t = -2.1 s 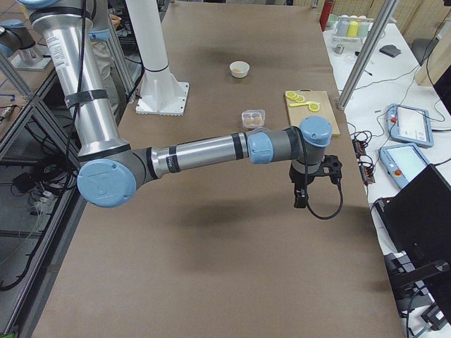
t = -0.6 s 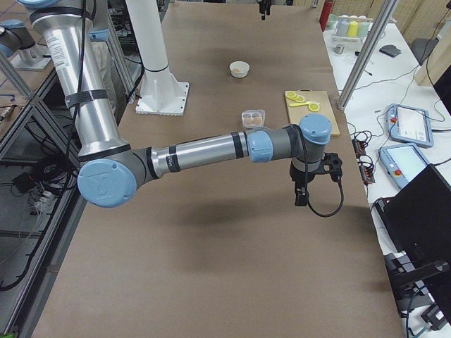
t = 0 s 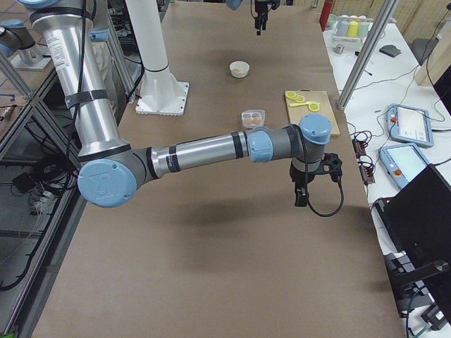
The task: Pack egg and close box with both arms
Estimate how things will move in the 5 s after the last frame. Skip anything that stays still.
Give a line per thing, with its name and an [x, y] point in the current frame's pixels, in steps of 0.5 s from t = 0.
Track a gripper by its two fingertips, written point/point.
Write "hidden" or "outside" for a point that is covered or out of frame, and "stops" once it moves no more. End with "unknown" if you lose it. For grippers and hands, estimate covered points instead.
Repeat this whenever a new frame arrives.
robot's left gripper: [259, 46]/[254, 50] [250, 57]/[245, 62] [248, 61]/[244, 66] [247, 64]/[243, 68] [245, 64]/[242, 69] [242, 67]/[238, 72] [241, 69]/[237, 73] [240, 70]/[236, 75] [239, 72]/[235, 77] stops

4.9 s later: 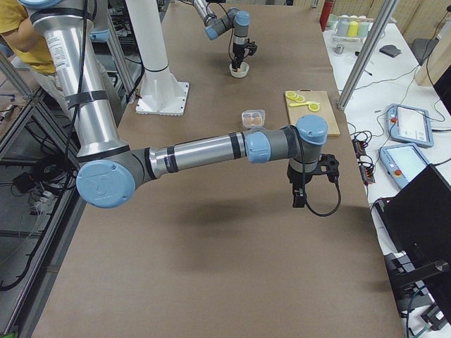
brown egg: [237, 70] [238, 69] [249, 68] [260, 68] [263, 78] [261, 94] [257, 100] [253, 106] [252, 109] [251, 111] [249, 113]
robot's left gripper: [239, 75]/[236, 78] [240, 74]/[237, 77] [249, 66]/[247, 68] [263, 69]/[260, 71] [268, 84]/[265, 86] [262, 100]/[258, 103] [253, 109]/[249, 112] [253, 112]/[249, 115] [254, 112]/[250, 116] [255, 111]/[250, 116] [261, 104]/[254, 111]
robot's right gripper: [293, 185]/[296, 207] [293, 184]/[297, 206] [293, 183]/[296, 205] [292, 182]/[295, 204] [291, 183]/[294, 205] [290, 185]/[293, 208] [290, 189]/[294, 211] stops

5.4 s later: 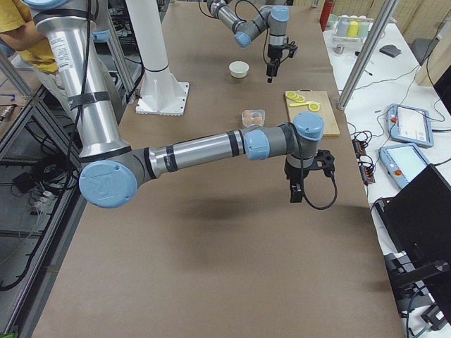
robot's left gripper: [274, 82]/[269, 87] [286, 55]/[282, 60] [285, 35]/[281, 40] [282, 25]/[278, 30] [281, 18]/[277, 24] [280, 10]/[277, 16] [280, 5]/[277, 12] stops
robot's right gripper: [290, 181]/[294, 202] [291, 162]/[296, 183] [292, 145]/[297, 165] [290, 139]/[296, 158] [284, 133]/[286, 141] [268, 129]/[268, 129] [263, 128]/[263, 128] [265, 122]/[265, 122] [263, 120]/[263, 120] [263, 113]/[263, 113] [266, 105]/[266, 105]

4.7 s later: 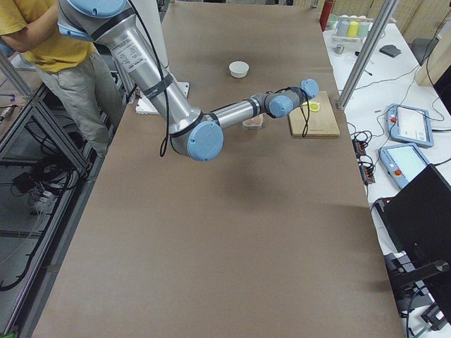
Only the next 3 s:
robot's left gripper: [281, 3]/[277, 9] [280, 3]/[276, 9] [278, 3]/[275, 10] [276, 1]/[273, 7] outside/[265, 2] outside outside
robot's right gripper: [264, 109]/[264, 109] [271, 108]/[271, 108] [287, 124]/[289, 131] [303, 155]/[310, 175] [308, 194]/[316, 216] [303, 208]/[309, 231] [292, 209]/[298, 232]

